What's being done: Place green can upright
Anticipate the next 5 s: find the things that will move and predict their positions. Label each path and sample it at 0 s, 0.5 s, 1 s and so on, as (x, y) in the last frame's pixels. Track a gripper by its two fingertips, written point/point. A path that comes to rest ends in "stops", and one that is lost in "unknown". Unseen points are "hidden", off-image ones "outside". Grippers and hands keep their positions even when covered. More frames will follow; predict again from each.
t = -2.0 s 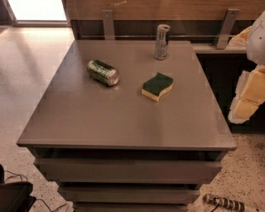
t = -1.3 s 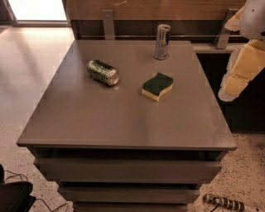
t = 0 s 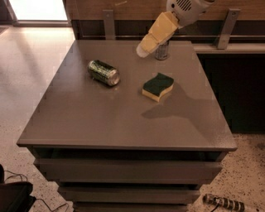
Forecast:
robot gripper: (141, 54)/(183, 24) (110, 49)/(151, 27) (105, 54)/(146, 32) (98, 61)/(139, 40) (87, 71)/(129, 48) (81, 78)/(119, 52) (79, 81)/(115, 54) (85, 79)/(113, 57) (90, 76)/(111, 61) (94, 75)/(110, 63) (94, 75)/(109, 63)

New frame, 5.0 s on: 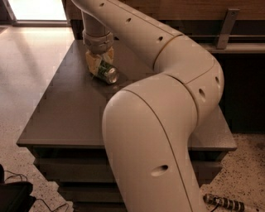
green can: (104, 70) (104, 70) (105, 68) (106, 60) (106, 53) (107, 53) (108, 54) (106, 55) (102, 55) (98, 55) (94, 56)
robot gripper: (94, 75)/(109, 63) (94, 74)/(110, 62) (95, 71)/(111, 60) (97, 63)/(111, 54) (98, 55)/(112, 48) (99, 55)/(109, 46) (102, 56)/(109, 47) (100, 57)/(106, 47) (96, 58)/(103, 48) (92, 58)/(99, 48) (89, 60)/(96, 50)

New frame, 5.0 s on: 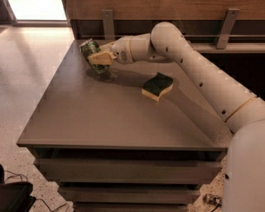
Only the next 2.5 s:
green can: (94, 56) (97, 60) (100, 61) (98, 62) stops
robot gripper: (89, 60)/(96, 50) (92, 63)/(99, 53) (95, 65)/(101, 54) (94, 66)/(100, 55) (92, 66)/(99, 56) (91, 66)/(98, 56)

